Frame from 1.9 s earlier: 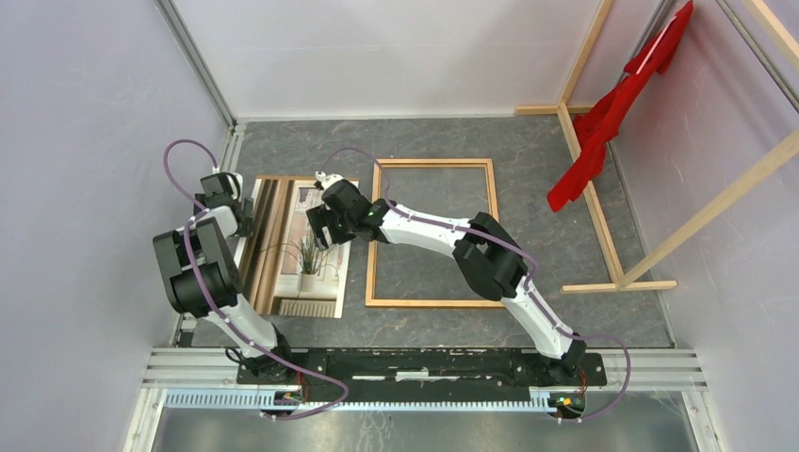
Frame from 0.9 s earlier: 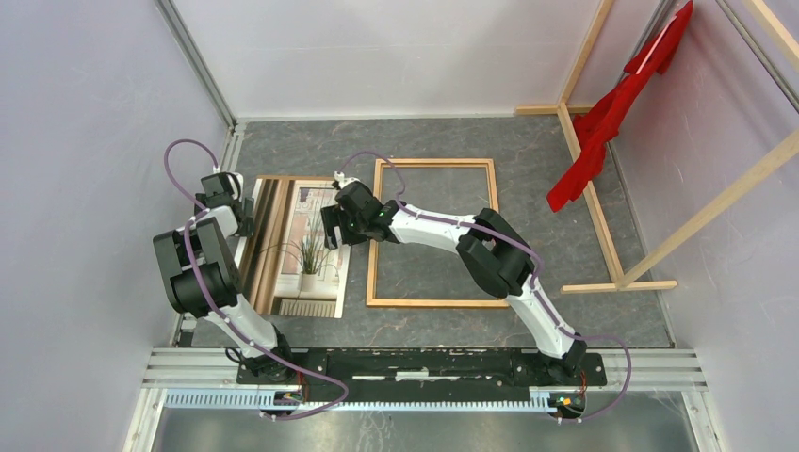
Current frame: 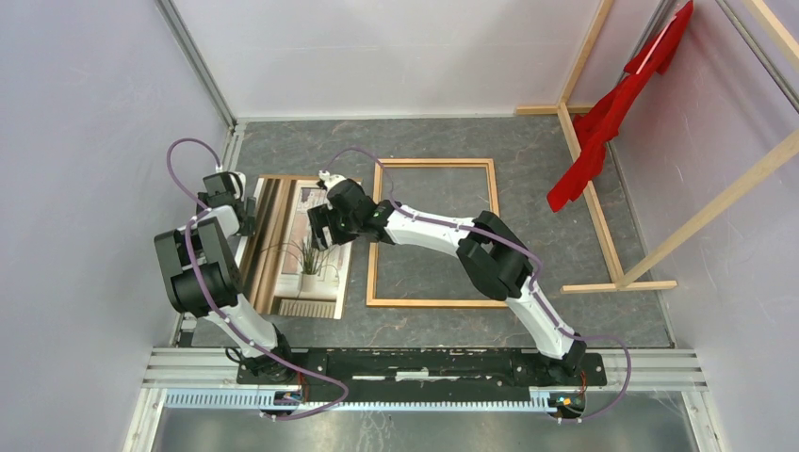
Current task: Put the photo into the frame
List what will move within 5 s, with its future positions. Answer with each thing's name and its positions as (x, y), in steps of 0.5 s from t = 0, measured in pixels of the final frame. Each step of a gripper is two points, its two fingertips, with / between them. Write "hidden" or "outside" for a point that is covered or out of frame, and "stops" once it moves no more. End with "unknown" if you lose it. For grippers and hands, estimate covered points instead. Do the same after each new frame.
wooden picture frame: (436, 232) (436, 232) (436, 232) (441, 232) (449, 232) stops
robot's left gripper: (208, 230)/(241, 231) (209, 230)/(241, 231) (210, 232)/(243, 233) (212, 235)/(244, 237) (211, 239)/(245, 241) (217, 249)/(250, 252) (220, 250)/(252, 253) (220, 248)/(253, 253) (217, 233)/(250, 237) (223, 220)/(255, 223) (236, 215)/(267, 219)
robot's right gripper: (314, 245)/(338, 234) (329, 237)/(355, 229) (336, 234)/(363, 228) (345, 268)/(373, 261) (341, 290)/(369, 283) (342, 326)/(368, 323) (329, 321)/(353, 323) (328, 311)/(350, 312) (327, 238)/(354, 236) (340, 223)/(368, 222) (337, 223)/(364, 223)

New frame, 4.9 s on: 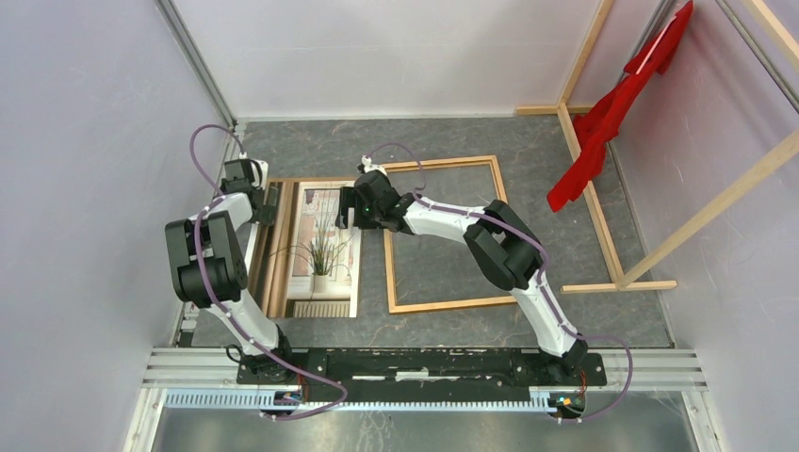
photo of a potted plant: (306, 247) (306, 247) (306, 247) (306, 247) (306, 247) (307, 247) (310, 246) (310, 246) (308, 245) (306, 244) (325, 223)
robot's right gripper: (338, 224)/(364, 223) (339, 223)/(366, 224) (341, 225)/(367, 226) (341, 225)/(367, 227) (343, 224)/(369, 226) (344, 224)/(369, 226) (345, 224)/(369, 226) (344, 225)/(368, 226) (336, 224)/(360, 223) (335, 227)/(356, 227) (348, 212)/(348, 212)

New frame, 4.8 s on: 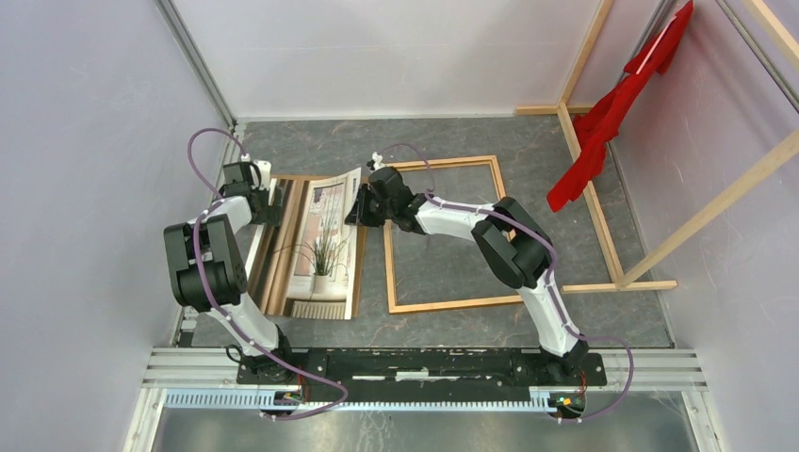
photo of a potted plant: (306, 243) (355, 191) (485, 159) (513, 188) (494, 238) (475, 251) (464, 239) (464, 234) stops
robot's right gripper: (346, 221)/(350, 221) (374, 171)/(374, 171) (514, 127)/(514, 127) (486, 176)/(486, 176) (445, 218)/(445, 218) (429, 215)/(429, 215) (427, 192)/(427, 192) (431, 193)/(431, 193) (434, 193)/(434, 193) (416, 197)/(442, 199) (406, 197)/(440, 198)

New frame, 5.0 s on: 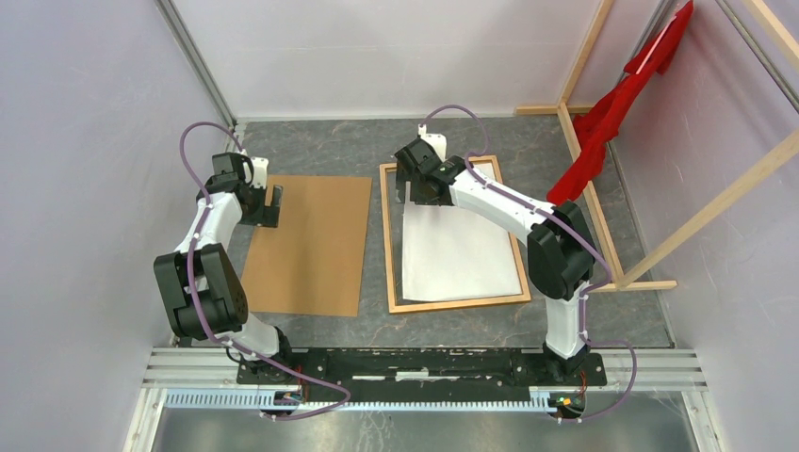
brown backing board: (308, 245) (308, 245) (308, 245) (308, 245) (309, 245) (312, 245) (293, 222) (298, 221) (310, 231) (328, 184) (349, 140)
robot's left gripper: (240, 220)/(273, 223) (236, 220)/(269, 225) (199, 225)/(234, 226) (208, 241)/(241, 242) (221, 237)/(254, 239) (224, 236)/(256, 239) (223, 234)/(255, 240) (241, 233)/(272, 239) (247, 236)/(278, 243) (256, 175)/(287, 195) (284, 187)/(303, 224)
robot's right gripper: (407, 197)/(440, 198) (396, 193)/(430, 193) (349, 215)/(382, 213) (342, 235)/(373, 235) (340, 240)/(371, 240) (339, 237)/(369, 239) (311, 193)/(329, 198) (296, 211)/(308, 217) (323, 222)/(329, 225) (358, 184)/(358, 184) (378, 137)/(378, 137)

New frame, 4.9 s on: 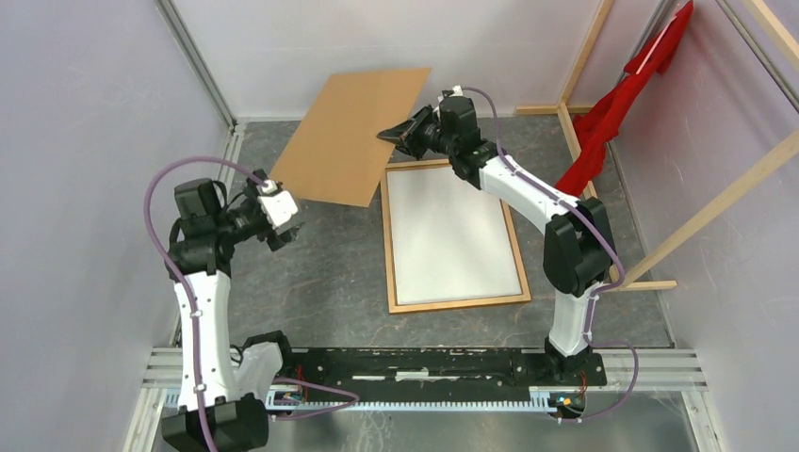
brown backing board: (351, 137) (338, 163) (327, 161) (324, 158) (330, 170) (342, 203) (337, 221) (325, 218) (319, 188) (368, 141) (403, 161)
robot's left gripper: (283, 184)/(302, 220) (293, 190)/(305, 222) (293, 192)/(297, 204) (290, 187)/(290, 187) (288, 181)/(288, 181) (294, 218)/(294, 218) (293, 226)/(293, 226) (292, 212)/(293, 231) (270, 145)/(295, 185) (253, 110)/(291, 148) (272, 139)/(303, 169)
robot's right gripper: (380, 136)/(380, 136) (375, 159)/(375, 159) (368, 158)/(368, 158) (368, 166)/(379, 178) (414, 179)/(430, 155) (411, 228)/(415, 185) (396, 253)/(394, 221) (390, 223)/(390, 223) (371, 193)/(371, 193) (407, 140)/(407, 140) (453, 147)/(453, 147)

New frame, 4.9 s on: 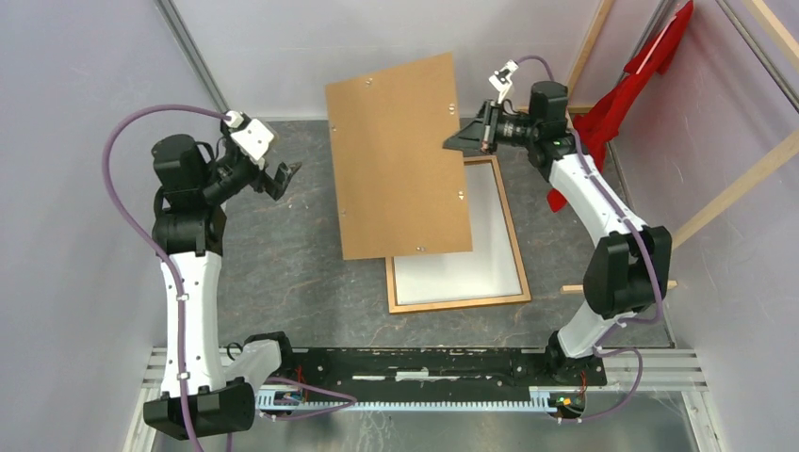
photo of a potted plant: (454, 234) (454, 234) (454, 234) (453, 234) (448, 237) (441, 247) (440, 248) (437, 248) (431, 248) (431, 248) hidden
brown backing board: (401, 159) (423, 179) (445, 200) (454, 212) (451, 223) (442, 235) (441, 235) (436, 236) (432, 239) (432, 243) (431, 248)
wooden picture frame: (454, 234) (454, 234) (454, 234) (453, 234) (448, 237) (441, 247) (440, 248) (437, 248) stops
robot's left gripper: (268, 130)/(300, 161) (293, 185)/(316, 212) (312, 195)/(331, 224) (316, 202)/(334, 231) (321, 205)/(338, 234) (319, 207)/(337, 236) (320, 215)/(337, 243) stops
robot's right gripper: (446, 144)/(446, 144) (492, 171)/(492, 171) (498, 184)/(498, 184) (497, 191)/(497, 191) (495, 204)/(495, 204) (483, 214)/(483, 214) (478, 209)/(478, 209) (471, 208)/(471, 208) (459, 204)/(472, 211) (452, 211)/(476, 216) (459, 209)/(488, 209)

